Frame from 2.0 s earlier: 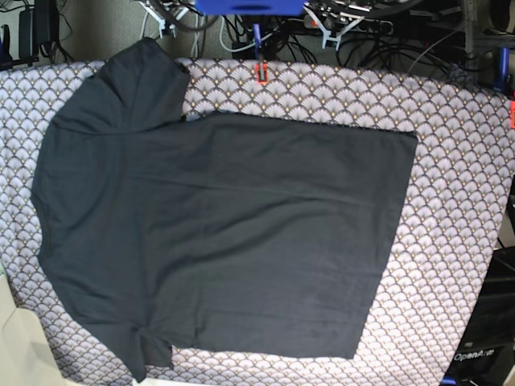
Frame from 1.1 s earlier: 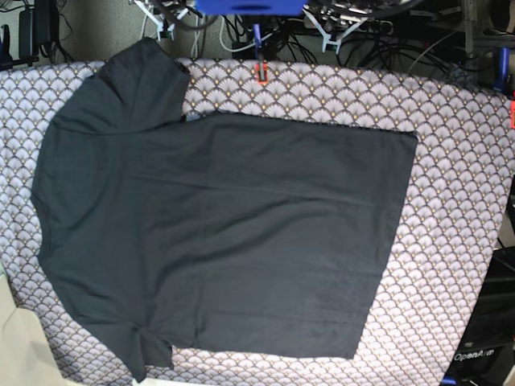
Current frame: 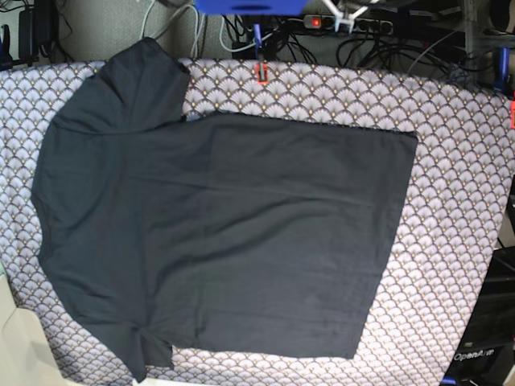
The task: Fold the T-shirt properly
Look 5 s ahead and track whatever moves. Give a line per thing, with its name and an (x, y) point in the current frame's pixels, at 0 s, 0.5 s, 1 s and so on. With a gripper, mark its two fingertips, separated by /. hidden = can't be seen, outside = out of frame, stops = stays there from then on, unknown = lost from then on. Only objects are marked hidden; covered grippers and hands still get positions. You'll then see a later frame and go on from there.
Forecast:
robot's left gripper: (336, 1)/(336, 1) outside outside outside (406, 81)/(406, 81) (417, 150)/(417, 149) (424, 150)/(406, 147) (423, 148)/(405, 145) (428, 147)/(410, 144) stops
robot's right gripper: outside outside outside outside (99, 70)/(97, 70) (99, 113)/(89, 115) (60, 89)/(46, 86) (86, 82)/(69, 82) (104, 80)/(88, 80) (109, 85)/(93, 84) (109, 85)/(94, 84)

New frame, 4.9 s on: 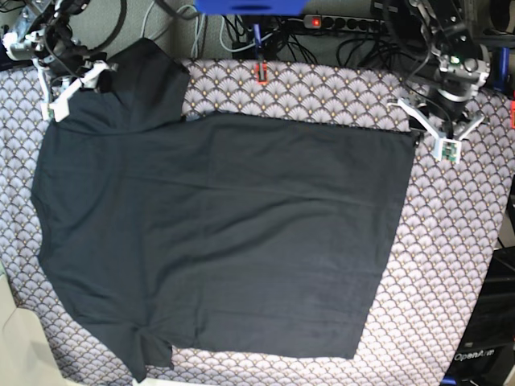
dark grey T-shirt: (212, 220) (212, 220) (212, 220) (212, 220) (212, 220) (212, 220) (212, 220) (212, 220) (211, 222) (210, 226) (209, 232)
robot's left gripper: (431, 148)/(414, 144) (434, 152)/(416, 149) (430, 167)/(413, 166) (420, 156)/(404, 156) (420, 150)/(404, 150) (413, 149)/(397, 149) (413, 150)/(397, 151) (408, 151)/(395, 151) (402, 152)/(401, 152) (409, 181)/(408, 181) (410, 202)/(408, 202)
robot's right gripper: (108, 85)/(93, 84) (111, 91)/(109, 91) (107, 95)/(105, 95) (104, 95)/(102, 95) (107, 96)/(106, 96) (112, 98)/(110, 98) (110, 98)/(108, 98) (109, 98)/(108, 98) (97, 110)/(96, 110) (72, 157)/(71, 158) (58, 187)/(56, 187)

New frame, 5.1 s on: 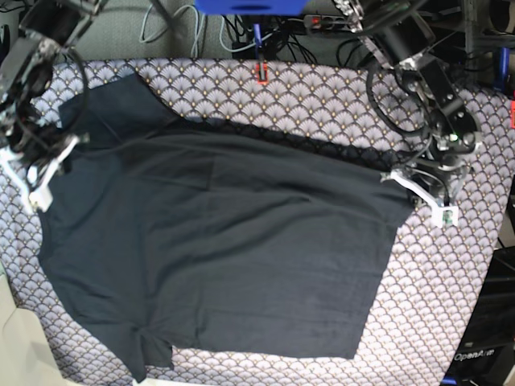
robot's left gripper: (410, 199)/(409, 200) (409, 183)/(408, 183) (407, 173)/(406, 173) (408, 172)/(407, 172) (408, 172)/(407, 172) (409, 172)/(407, 172) (408, 173)/(406, 173) (407, 173)/(405, 173) (408, 168)/(407, 168) stops
robot's right gripper: (68, 168)/(66, 168) (76, 143)/(69, 144) (73, 138)/(55, 140) (79, 136)/(61, 138) (86, 131)/(69, 131) (94, 141)/(92, 141) (83, 147)/(80, 148) (77, 140)/(61, 141) (80, 140)/(64, 141) (88, 141)/(72, 143) (105, 145)/(101, 147)

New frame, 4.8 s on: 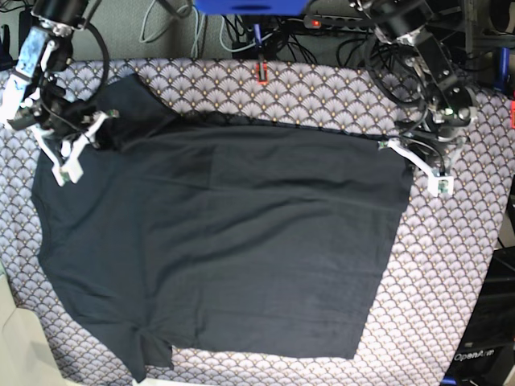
dark grey T-shirt: (211, 228) (210, 243) (207, 255) (204, 261) stops
robot's left gripper: (407, 168)/(406, 168) (412, 186)/(410, 186) (415, 216)/(414, 216) (405, 242)/(404, 242) (391, 264)/(390, 264) (389, 246)/(387, 246) (391, 234)/(390, 234) stops
robot's right gripper: (106, 141)/(100, 143) (89, 176)/(85, 177) (75, 214)/(71, 215) (90, 256)/(85, 258) (96, 258)/(91, 259) (90, 228)/(85, 229) (94, 211)/(79, 214) (82, 186)/(67, 189) (92, 196)/(76, 199) (100, 192)/(84, 195) (109, 190)/(93, 193)

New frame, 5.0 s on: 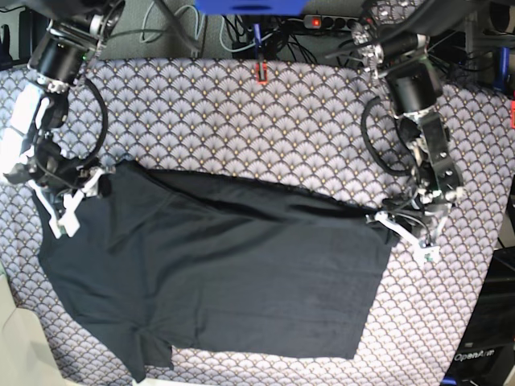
robot's left gripper: (393, 231)/(392, 232) (393, 231)/(392, 231) (393, 227)/(391, 227) (393, 226)/(391, 226) (393, 223)/(391, 223) (392, 224)/(391, 224) (396, 250)/(395, 250) (402, 250)/(401, 250) (402, 260)/(401, 260) (402, 258)/(401, 258) (405, 239)/(403, 239)
robot's right gripper: (109, 190)/(93, 193) (110, 185)/(95, 188) (111, 191)/(95, 193) (111, 191)/(95, 193) (117, 186)/(102, 188) (125, 209)/(122, 209) (137, 265)/(134, 266) (159, 297)/(156, 299) (159, 283)/(152, 285) (115, 275)/(105, 279) (65, 201)/(55, 203)

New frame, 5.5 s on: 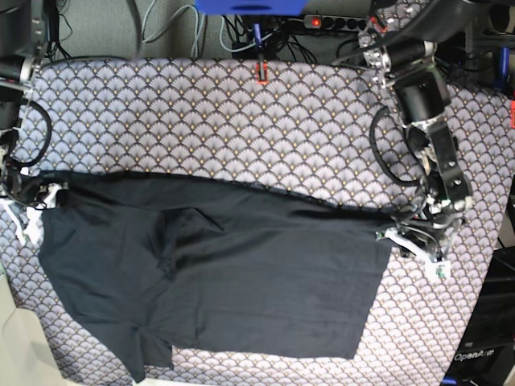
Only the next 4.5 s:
robot's left gripper: (408, 252)/(399, 254) (387, 272)/(379, 273) (415, 271)/(406, 272) (400, 222)/(391, 223) (400, 217)/(391, 218) (397, 218)/(389, 219) (393, 216)/(385, 218) (402, 212)/(394, 214) (420, 220)/(412, 223) (427, 232)/(410, 238)
robot's right gripper: (66, 200)/(52, 202) (73, 213)/(58, 218) (37, 197)/(22, 200) (44, 195)/(24, 198) (59, 183)/(40, 184) (70, 187)/(51, 187) (70, 186)/(51, 186) (69, 186)/(51, 187) (75, 187)/(56, 188) (75, 187)/(56, 189)

